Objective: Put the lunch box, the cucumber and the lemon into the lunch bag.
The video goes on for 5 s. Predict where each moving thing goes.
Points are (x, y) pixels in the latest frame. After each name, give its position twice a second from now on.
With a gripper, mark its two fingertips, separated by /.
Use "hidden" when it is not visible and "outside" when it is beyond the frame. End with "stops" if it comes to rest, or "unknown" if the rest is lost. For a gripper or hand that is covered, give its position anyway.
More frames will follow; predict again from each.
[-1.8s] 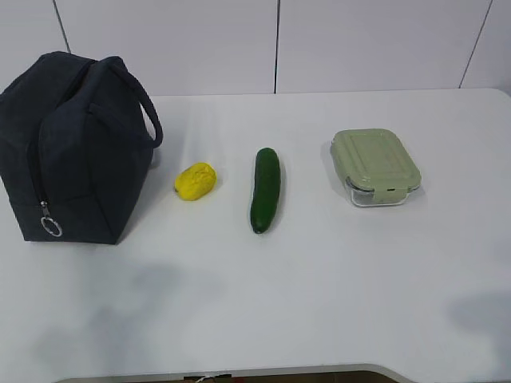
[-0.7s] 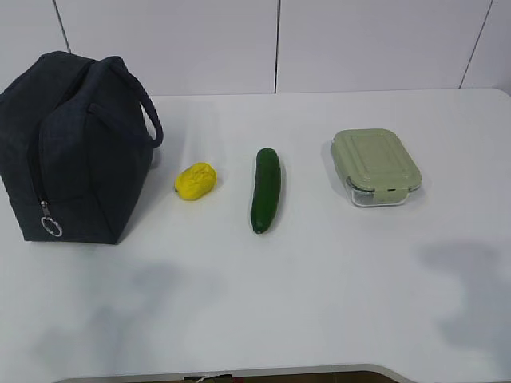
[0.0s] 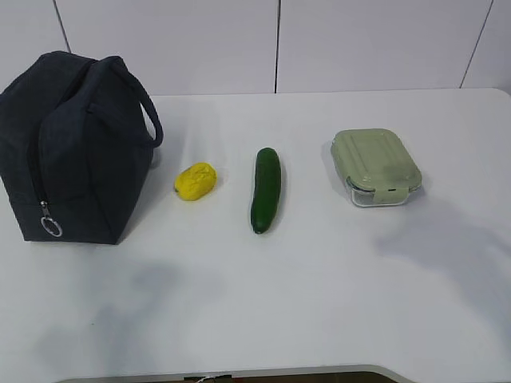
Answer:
robot's right gripper: outside (455, 204)/(474, 202) (396, 157)/(409, 163) (428, 137)/(438, 145) (436, 113)/(449, 121) (421, 125)/(442, 139) (416, 132)/(436, 145) (412, 137)/(432, 150) (403, 151)/(422, 165) (393, 144)/(409, 159) (392, 142)/(407, 157)

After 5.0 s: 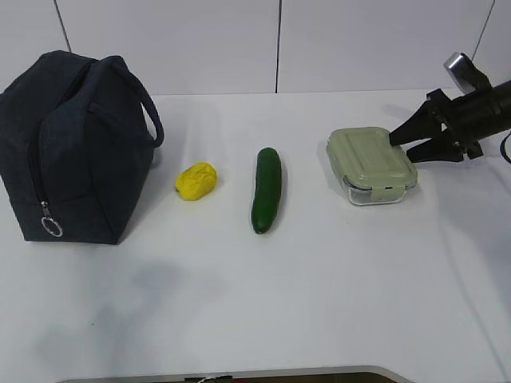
green-lidded glass lunch box: (372, 165) (360, 165) (347, 166) (335, 166) (333, 166) (332, 165) stops
robot's right gripper: (392, 142)/(407, 157) (384, 148)/(400, 161) (382, 147)/(398, 162) (350, 156)/(367, 170) (350, 156)/(367, 170) (348, 154)/(364, 168) (342, 155)/(357, 171) stops

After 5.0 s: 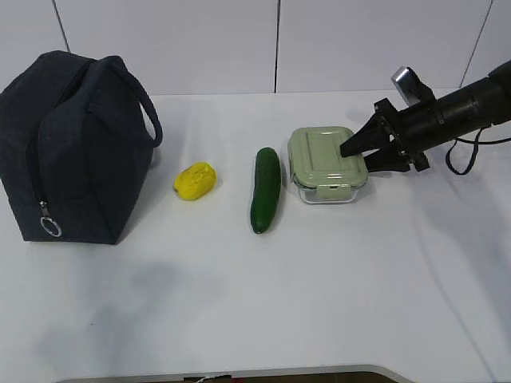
green-lidded glass lunch box: (328, 164) (328, 164) (334, 163) (341, 134) (331, 110) (304, 107) (261, 88) (232, 66) (224, 53) stops
robot's left gripper: outside outside outside outside outside outside outside outside outside outside outside/(20, 70)
robot's right gripper: (342, 154)/(355, 168) (342, 154)/(354, 167) (347, 153)/(360, 165) (355, 119)/(369, 133) (348, 87)/(362, 102) (318, 92)/(333, 107) (281, 71)/(295, 91) (250, 46)/(262, 72) (248, 34)/(259, 61) stops

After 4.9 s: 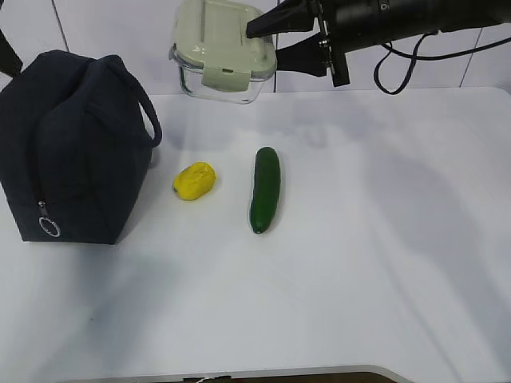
navy lunch bag: (77, 148) (78, 148) (86, 142) (94, 133) (99, 122) (101, 119) (87, 112) (83, 110) (89, 112) (93, 117) (89, 126)
green-lidded glass lunch box: (223, 50) (222, 50) (203, 49) (177, 46) (141, 38) (147, 38) (160, 71) (134, 92) (126, 98) (121, 108) (108, 126)
robot's left gripper: outside/(19, 67) (18, 97)/(40, 89) (42, 98)/(44, 97) (73, 74)/(73, 74) (74, 61)/(74, 61) (85, 56)/(86, 55) (87, 32)/(87, 32) (87, 32)/(87, 32) (104, 34)/(104, 34) (113, 48)/(113, 48) (107, 62)/(107, 62)
robot's right gripper: (248, 34)/(259, 60) (248, 34)/(259, 60) (244, 32)/(255, 59) (197, 33)/(210, 62) (176, 14)/(188, 47) (178, 21)/(190, 49) (188, 68)/(200, 91) (153, 86)/(166, 109) (135, 78)/(150, 101) (131, 99)/(149, 118) (117, 115)/(134, 132)

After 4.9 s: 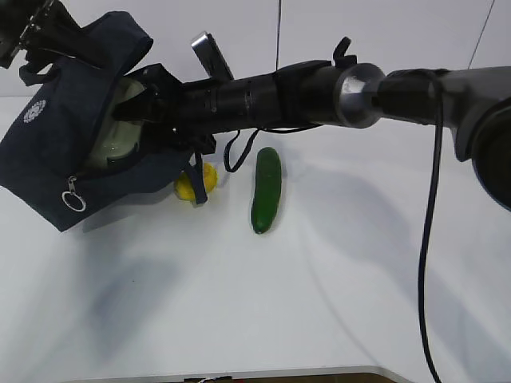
navy lunch bag: (89, 125) (88, 128) (87, 131) (86, 133) (86, 136) (87, 140) (90, 144) stops
green-lidded glass lunch box: (108, 124) (107, 132) (106, 139) (106, 144) (106, 147) (107, 152) (108, 163) stops
yellow lemon: (195, 181) (196, 183) (197, 185) (198, 188) (199, 191) (200, 195) (202, 200) stops
robot's left gripper: (108, 61)/(108, 61) (107, 63)/(107, 63) (107, 63)/(107, 63) (107, 64)/(107, 63) (107, 64)/(107, 63) (106, 64)/(106, 64) (105, 69)/(105, 69) stops
robot's right gripper: (118, 114)/(135, 131) (118, 133)/(135, 149) (118, 135)/(136, 151) (119, 140)/(138, 156) (119, 140)/(138, 158) (116, 143)/(136, 162) (117, 139)/(137, 160) (125, 120)/(143, 142) (152, 122)/(168, 140) (191, 117)/(214, 125) (239, 114)/(267, 114)

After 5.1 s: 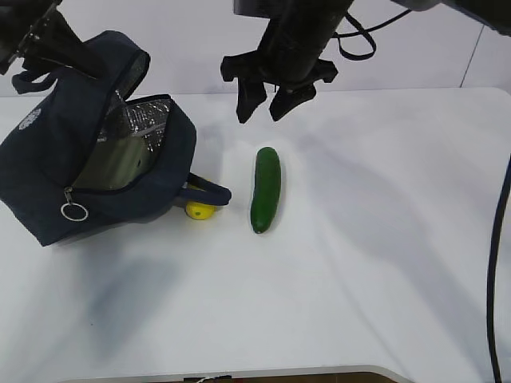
green cucumber: (266, 190) (266, 190) (266, 190) (266, 190) (266, 190) (266, 190) (266, 190) (266, 190) (266, 190) (268, 190) (251, 174)
robot's left gripper: (104, 71)/(104, 71) (100, 75)/(100, 75) (96, 80)/(96, 80) (96, 81)/(96, 81) stops
robot's right gripper: (240, 118)/(269, 116) (254, 122)/(284, 119) (251, 152)/(280, 150) (247, 165)/(282, 163) (248, 181)/(283, 178) (250, 181)/(285, 178) (251, 180)/(286, 177) (251, 180)/(286, 177) (249, 181)/(284, 178) (250, 186)/(283, 184) (257, 182)/(278, 180)

